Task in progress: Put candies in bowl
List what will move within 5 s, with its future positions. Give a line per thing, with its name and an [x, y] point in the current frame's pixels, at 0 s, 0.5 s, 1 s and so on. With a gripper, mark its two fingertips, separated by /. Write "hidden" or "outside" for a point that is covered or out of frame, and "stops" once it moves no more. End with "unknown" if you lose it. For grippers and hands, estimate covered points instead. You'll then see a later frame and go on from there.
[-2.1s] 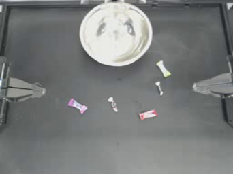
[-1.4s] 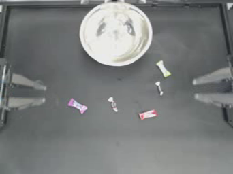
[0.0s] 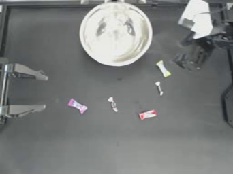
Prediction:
green and white wrapped candy: [163, 69] [163, 69] [163, 69] hidden hidden hidden hidden [134, 29] [125, 27] [118, 36] [118, 36]
robot's right gripper: [171, 61]/[182, 40] [161, 63]/[175, 45] [157, 69]/[171, 53] [155, 75]/[168, 60] [151, 77]/[164, 62] [154, 76]/[158, 72] [148, 54]/[151, 50] [134, 27]/[138, 22] [119, 30]/[125, 20] [114, 34]/[125, 13] [128, 54]/[136, 28]

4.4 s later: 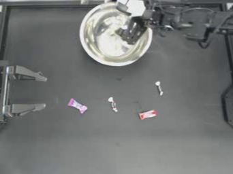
robot's right gripper: [112, 33]/[124, 12] [123, 48]/[132, 23] [152, 78]/[156, 49] [183, 91]/[182, 60] [183, 90]/[186, 60] [166, 101]/[169, 73] [155, 114]/[154, 87] [149, 122]/[147, 97] [146, 124]/[144, 100] [145, 126]/[143, 102] [144, 120]/[143, 113]

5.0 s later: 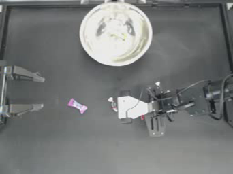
red and white wrapped candy: [149, 115] [141, 86] [133, 58] [125, 29] [118, 32] [111, 36] [107, 38] stops
robot's left gripper: [41, 75]/[39, 105] [41, 76]/[39, 106] [41, 76]/[39, 106] [41, 76]/[39, 106] [38, 76]/[37, 106] [38, 76]/[37, 106] [39, 76]/[37, 105] [38, 75]/[37, 105] [43, 73]/[43, 102] [61, 74]/[61, 101] [77, 82]/[74, 106]
robot's right gripper: [143, 120]/[143, 113] [137, 108]/[136, 101] [131, 60]/[133, 53] [123, 31]/[126, 24] [113, 28]/[117, 18] [110, 33]/[119, 11] [133, 61]/[139, 32] [169, 86]/[171, 55] [180, 95]/[179, 64] stops

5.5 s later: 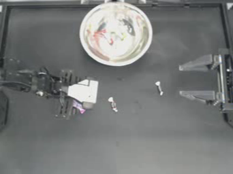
purple wrapped candy: [78, 106] [78, 106] [83, 92] [94, 68] [104, 44] [113, 26] [120, 28] [127, 37] [129, 40] stops
robot's left gripper: [82, 88]/[79, 111] [84, 93]/[80, 116] [82, 104]/[81, 110] [93, 98]/[92, 102] [105, 50]/[105, 55] [114, 20]/[114, 25] [114, 13]/[117, 29] [116, 14]/[119, 38] [107, 20]/[109, 51] [71, 35]/[76, 67] [63, 53]/[66, 84]
robot's right gripper: [180, 96]/[179, 66] [181, 96]/[179, 67] [181, 96]/[179, 67] [181, 96]/[179, 67] [182, 98]/[180, 68] [182, 99]/[179, 69] [182, 99]/[179, 70] [182, 99]/[179, 70] [177, 81]/[181, 58] [180, 68]/[188, 47] [166, 67]/[178, 50]

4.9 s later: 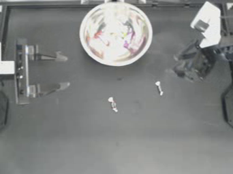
robot's left gripper: [65, 51]/[68, 82] [50, 55]/[53, 86] [47, 57]/[51, 87] stops
robot's right gripper: [168, 70]/[179, 51] [158, 69]/[173, 53] [155, 75]/[173, 64] [150, 85]/[170, 74] [148, 89]/[167, 78] [146, 92]/[165, 81] [150, 93]/[162, 85] [147, 85]/[156, 80] [134, 53]/[142, 48] [126, 25]/[135, 20] [114, 24]/[124, 17]

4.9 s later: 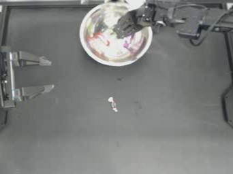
robot's left gripper: [47, 59]/[51, 88] [47, 60]/[51, 89] [47, 60]/[51, 89] [48, 64]/[50, 93] [49, 67]/[50, 96] [59, 68]/[58, 98] [83, 67]/[81, 95] [101, 75]/[95, 100] [110, 82]/[103, 106] [115, 89]/[107, 112] [118, 94]/[109, 116]
robot's right gripper: [116, 22]/[125, 17] [109, 28]/[126, 13] [108, 34]/[122, 15] [141, 61]/[147, 34] [171, 87]/[172, 57] [180, 90]/[179, 60] [180, 89]/[179, 60] stops

